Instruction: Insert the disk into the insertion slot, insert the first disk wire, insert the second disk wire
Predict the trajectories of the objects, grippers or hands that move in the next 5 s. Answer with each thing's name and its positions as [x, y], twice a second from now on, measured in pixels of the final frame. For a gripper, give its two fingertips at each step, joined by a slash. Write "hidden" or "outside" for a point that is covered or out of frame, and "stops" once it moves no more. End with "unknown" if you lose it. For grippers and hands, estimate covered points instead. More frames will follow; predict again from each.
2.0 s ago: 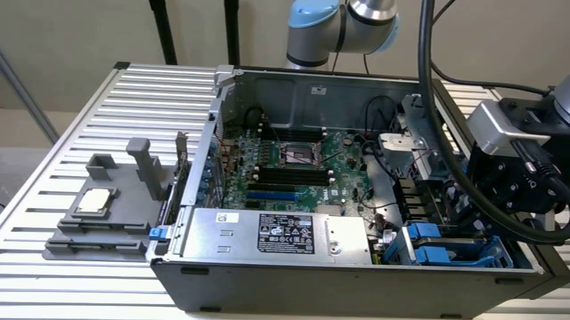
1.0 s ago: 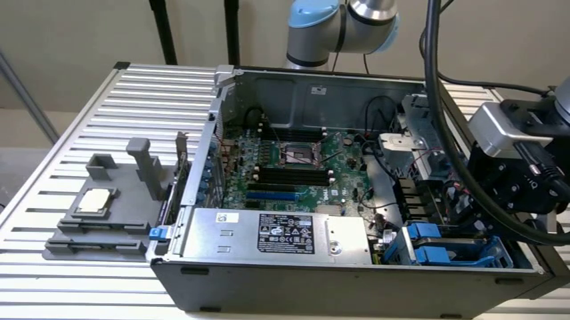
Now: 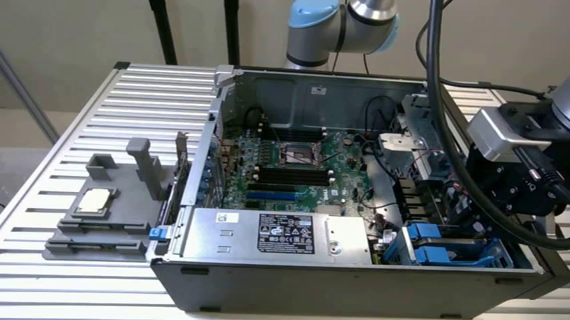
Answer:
gripper: [468, 224]/[471, 229] [469, 224]/[472, 230] [470, 225]/[473, 230] [470, 225]/[473, 231] [469, 225]/[473, 231] [472, 219]/[478, 230] [471, 215]/[477, 226] [459, 214]/[465, 226] [450, 214]/[456, 226] stops

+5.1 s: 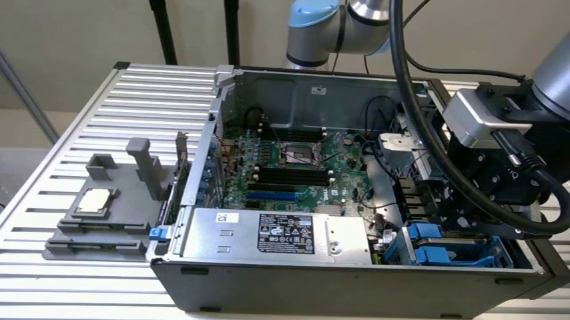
gripper: [450, 214]/[456, 226] [450, 214]/[456, 226] [450, 214]/[456, 226] [448, 208]/[454, 219] [451, 196]/[457, 207] [470, 192]/[477, 203] [484, 187]/[491, 198] [490, 186]/[497, 197] [489, 185]/[501, 202] [486, 186]/[499, 202] [484, 187]/[496, 203]

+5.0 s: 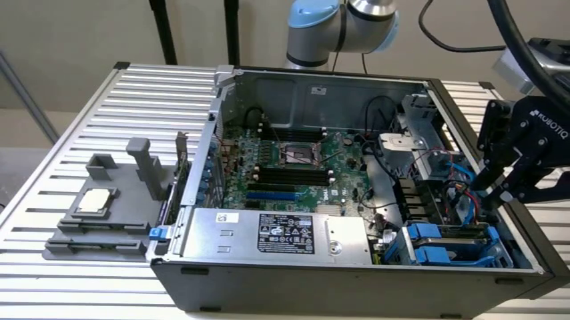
gripper: [484, 187]/[496, 203] [482, 186]/[494, 202] [482, 188]/[492, 202] [483, 192]/[490, 201] [485, 195]/[489, 199] [483, 193]/[486, 198] [478, 189]/[482, 193] [472, 188]/[475, 192] [463, 191]/[466, 195] [461, 198]/[464, 202] [466, 205]/[470, 210]

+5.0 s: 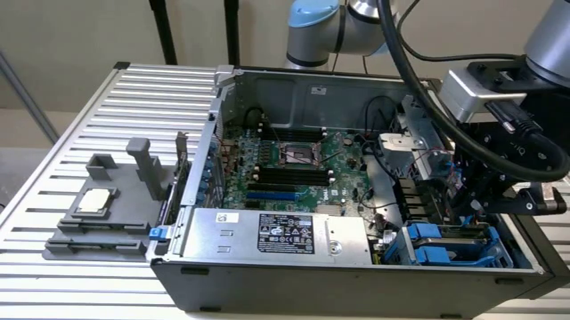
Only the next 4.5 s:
gripper: [466, 205]/[470, 210] [468, 213]/[471, 218] [463, 217]/[466, 222] [465, 218]/[468, 222] [463, 219]/[466, 224] stops

